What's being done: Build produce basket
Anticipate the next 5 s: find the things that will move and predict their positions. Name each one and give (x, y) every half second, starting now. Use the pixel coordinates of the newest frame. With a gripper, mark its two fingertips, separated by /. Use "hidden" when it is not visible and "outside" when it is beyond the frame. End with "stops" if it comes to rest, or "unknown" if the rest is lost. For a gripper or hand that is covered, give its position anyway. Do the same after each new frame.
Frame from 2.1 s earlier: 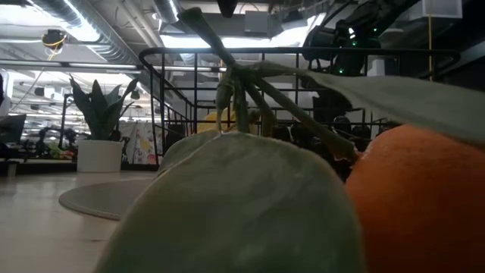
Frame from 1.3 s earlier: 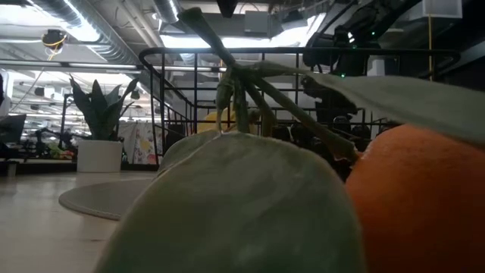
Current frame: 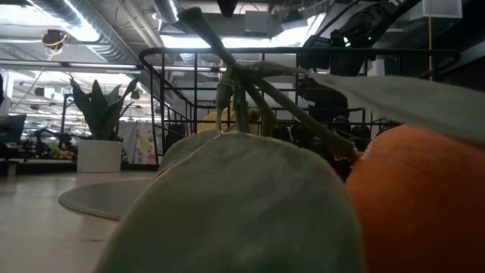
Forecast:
red pomegranate: hidden hidden hidden hidden (316, 72) (332, 24) (342, 3) (321, 1) (333, 0) (339, 0) (334, 0)
robot's left gripper: outside outside outside outside outside outside outside outside outside outside (193, 3)/outside
robot's right gripper: (310, 145)/(316, 146) (310, 147)/(315, 148) (312, 147)/(313, 147) (306, 128)/(306, 128) (315, 60)/(315, 60) (331, 13)/(331, 13) outside outside outside outside outside

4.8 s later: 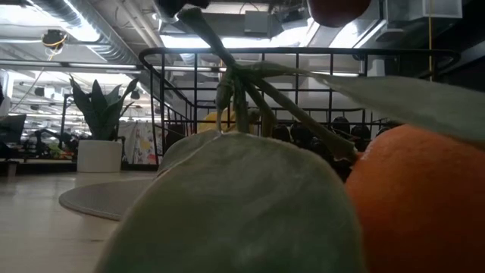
red pomegranate: (338, 0) (327, 1) (311, 0) (363, 73) (381, 91) stops
robot's left gripper: (212, 4)/outside (165, 10)/outside (134, 7)/outside (135, 7)/outside (135, 7)/outside outside outside outside outside outside outside

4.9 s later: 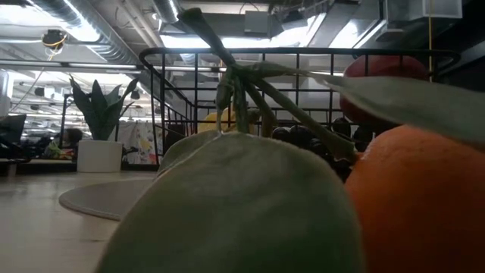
orange cluster with leaves: hidden hidden hidden hidden hidden hidden hidden (277, 0) (271, 2) (267, 25) (267, 33)
robot's left gripper: outside outside outside outside outside outside outside outside outside (263, 3)/(263, 3) (262, 17)/(262, 16)

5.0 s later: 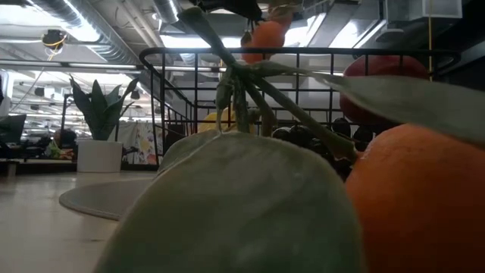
orange cluster with leaves: (267, 33) (268, 66) (269, 99) (269, 118) stops
robot's left gripper: (262, 17)/(262, 16) (262, 16)/(263, 14) (246, 23)/(246, 23) (185, 16)/(186, 14) (136, 33)/(137, 33) (127, 60)/(130, 59) (121, 74)/(124, 70) (125, 43)/(124, 37) (124, 30)/(121, 23) (132, 52)/(130, 46) (135, 63)/(133, 59)

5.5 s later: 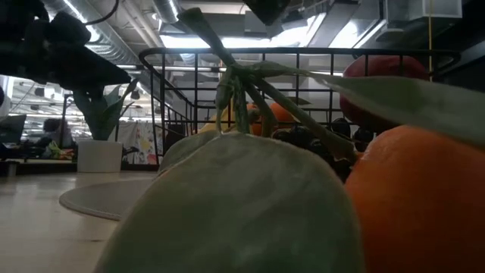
red pomegranate: (385, 92) (385, 92) (385, 92) (385, 92) (385, 92) (385, 92) (385, 92) (385, 92) (385, 92) (385, 92) (396, 93)
orange cluster with leaves: (311, 178) (311, 178) (327, 191) (324, 90) hidden hidden hidden (334, 0) (330, 68) (326, 122) (333, 123)
black wire basket: (298, 124) (298, 124) (298, 124) (298, 124) (298, 124) (298, 124) (298, 124) (298, 124) (298, 124) (298, 124) (310, 125)
round gray placemat: (251, 205) (251, 205) (251, 205) (251, 205) (251, 205) (251, 205) (251, 205) (251, 205) (251, 205) (251, 205) (267, 205)
robot's right gripper: outside outside/(209, 6) (224, 136)/(212, 146) (223, 18)/(223, 19) outside outside outside outside outside (322, 7)/(321, 9) (368, 111)/(366, 108)

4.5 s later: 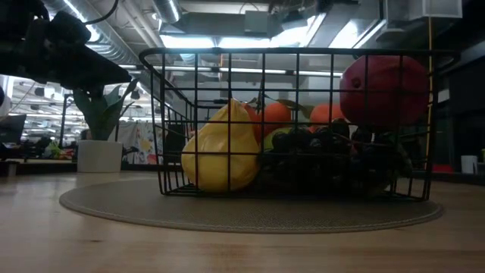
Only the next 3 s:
red pomegranate: (385, 92) (396, 93) (400, 94) stops
orange cluster with leaves: (266, 120) (275, 120) stops
orange cluster with leaves: (326, 122) (333, 123) stops
black wire basket: (298, 124) (310, 125) (315, 125) stops
round gray placemat: (251, 205) (267, 205) (273, 205) stops
robot's right gripper: (322, 7)/(321, 9) (368, 111)/(366, 108) (384, 83)/(376, 86) (390, 74)/(383, 79) (395, 59)/(388, 65) stops

